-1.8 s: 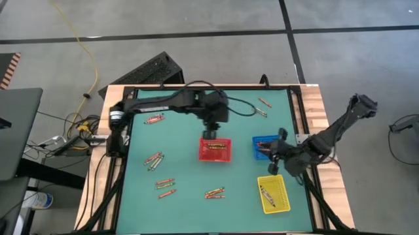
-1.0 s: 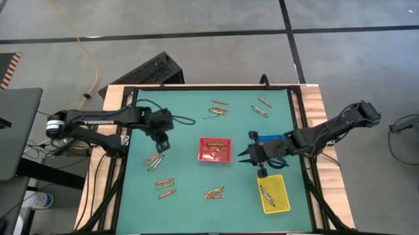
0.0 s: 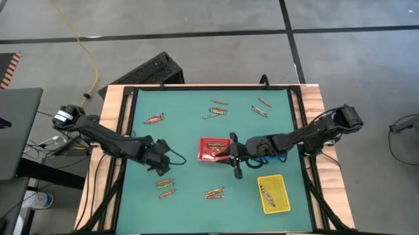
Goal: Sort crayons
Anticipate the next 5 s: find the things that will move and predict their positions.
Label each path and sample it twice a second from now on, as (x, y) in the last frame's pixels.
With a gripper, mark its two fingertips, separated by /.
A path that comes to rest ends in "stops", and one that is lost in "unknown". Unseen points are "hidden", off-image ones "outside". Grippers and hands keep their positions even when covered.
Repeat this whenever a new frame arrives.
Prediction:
orange crayon: (165, 181) (165, 181) (165, 181) (165, 181) (164, 181) (183, 171) (217, 163) (259, 149) (270, 146) stops
robot's left gripper: (162, 153)/(165, 157) (164, 160)/(166, 164) (167, 178)/(167, 183) (163, 178)/(163, 183) (162, 177)/(162, 179) (181, 171)/(181, 171) (217, 163)/(217, 163) (257, 152)/(257, 152) (268, 145)/(268, 146) (260, 142)/(260, 147) (225, 157)/(225, 161)
robot's right gripper: (216, 161)/(215, 157) (215, 161)/(215, 157) (216, 159)/(215, 155) (216, 161)/(216, 157) (217, 165)/(217, 161) (226, 183)/(225, 178) (244, 175)/(243, 170) (263, 161)/(262, 155) (272, 149)/(271, 144) (272, 140)/(272, 134) (270, 143)/(270, 138)

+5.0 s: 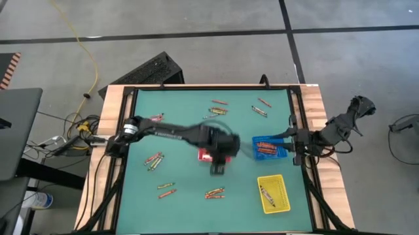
orange crayon: (215, 197) hidden (215, 197) (215, 197) (215, 197) (215, 197) (218, 195) (231, 170) (258, 150) (271, 146) (271, 146)
green crayon: (215, 191) hidden (215, 191) (215, 190) (215, 190) (213, 185) hidden (210, 167) stops
robot's left gripper: (225, 157)/(225, 161) (221, 192)/(220, 197) (224, 196)/(223, 203) (224, 195)/(224, 203) (224, 197)/(223, 205) (217, 196)/(216, 202) (216, 195)/(216, 195) (236, 170)/(236, 170) (256, 147)/(256, 148) (273, 145)/(273, 145) (273, 142)/(272, 146)
robot's right gripper: (270, 143)/(270, 138) (262, 153)/(262, 148) (262, 160)/(261, 155) (261, 158)/(260, 153) (259, 155)/(258, 150) (258, 152)/(257, 147) (256, 146)/(256, 142) (259, 154)/(258, 149) (265, 161)/(264, 156) (270, 156)/(269, 151) (269, 154)/(268, 149)

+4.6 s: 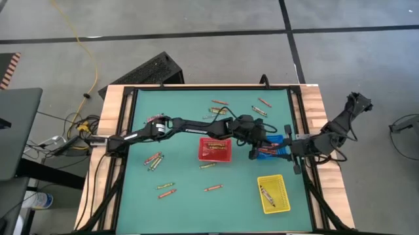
robot's left gripper: (272, 144)/(272, 144) (273, 141)/(272, 146) (255, 123)/(255, 129) (223, 107)/(223, 112) (194, 110)/(195, 115) (164, 115)/(166, 119) (160, 116)/(162, 120) (163, 118)/(164, 122) (164, 120)/(165, 121) (179, 122)/(179, 122) (217, 132)/(217, 133)
robot's right gripper: (270, 156)/(268, 151) (269, 154)/(268, 149) (268, 142)/(268, 137) (253, 132)/(254, 128) (232, 134)/(233, 130) (223, 128)/(223, 124) (221, 132)/(221, 129) (221, 133)/(221, 129) (222, 135)/(222, 131) (226, 144)/(226, 141) (233, 151)/(232, 146)

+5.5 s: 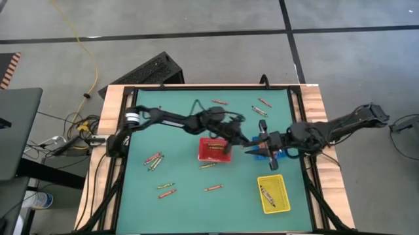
gray crayon: hidden hidden hidden hidden (210, 116) (210, 116) (210, 116) (210, 116) (211, 117) (211, 121) (210, 126)
green crayon: hidden (218, 112) (218, 112) (218, 112) (218, 112) (218, 112) (218, 112) (218, 112) (219, 114) (220, 119) (220, 123)
green crayon: hidden (218, 110) (218, 110) (218, 110) (218, 110) (218, 110) (218, 110) (218, 110) (218, 112) (221, 118) (220, 120)
orange crayon: hidden (219, 109) (219, 109) (219, 109) (219, 109) (219, 109) (219, 109) (219, 109) hidden (223, 99) (223, 98)
robot's left gripper: (250, 143)/(249, 143) (267, 143)/(267, 143) (268, 141)/(267, 142) (264, 135)/(263, 140) (232, 105)/(232, 111) (195, 85)/(197, 91) (184, 96)/(187, 101) (180, 98)/(183, 104) stops
robot's right gripper: (245, 152)/(244, 147) (249, 153)/(248, 148) (249, 153)/(248, 148) (249, 153)/(248, 148) (246, 142)/(246, 137) (232, 119)/(233, 116) (223, 117)/(224, 114) (220, 114)/(221, 111) (224, 117)/(225, 115) (224, 118)/(225, 117) (226, 125)/(227, 124)

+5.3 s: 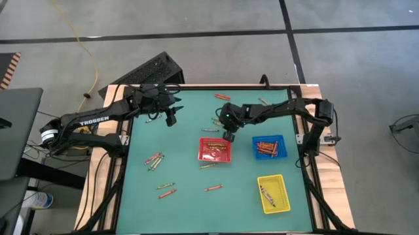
green crayon: (220, 121) (220, 121) (221, 120) (223, 120) (223, 131) (216, 143) (217, 148) stops
robot's left gripper: (182, 100)/(184, 106) (182, 100)/(184, 106) (182, 101)/(184, 107) (182, 102)/(184, 107) (179, 106)/(181, 111) (180, 106)/(181, 112) (180, 107)/(182, 112) (181, 110)/(182, 116) (177, 140)/(178, 145) (169, 170)/(168, 176) (167, 181)/(167, 187)
robot's right gripper: (223, 127)/(224, 125) (223, 120)/(224, 116) (223, 124)/(224, 120) (226, 121)/(226, 121) (220, 126)/(220, 126) (215, 146)/(215, 146) (217, 146)/(217, 143) (224, 147)/(224, 143) (220, 164)/(220, 160) (215, 187)/(215, 183) (210, 204)/(210, 200)

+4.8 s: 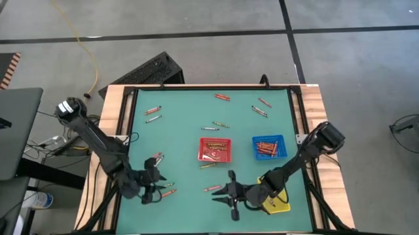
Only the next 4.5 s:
green crayon: (166, 185) (166, 186) (166, 186) (170, 183) (178, 174) (197, 164) (210, 153) (216, 146) stops
robot's left gripper: (167, 181)/(166, 188) (168, 183)/(168, 189) (169, 183)/(168, 186) (171, 181)/(171, 181) (181, 172)/(181, 173) (200, 165)/(200, 166) (219, 152)/(219, 152) (217, 149)/(217, 151) (214, 140)/(214, 145) (197, 132)/(197, 137)
robot's right gripper: (212, 199)/(212, 194) (211, 208)/(211, 203) (211, 207)/(211, 203) (212, 207)/(211, 203) (212, 207)/(212, 202) (217, 207)/(217, 203) (225, 204)/(224, 200) (229, 199)/(229, 195) (226, 192)/(226, 188) (224, 193)/(224, 189)

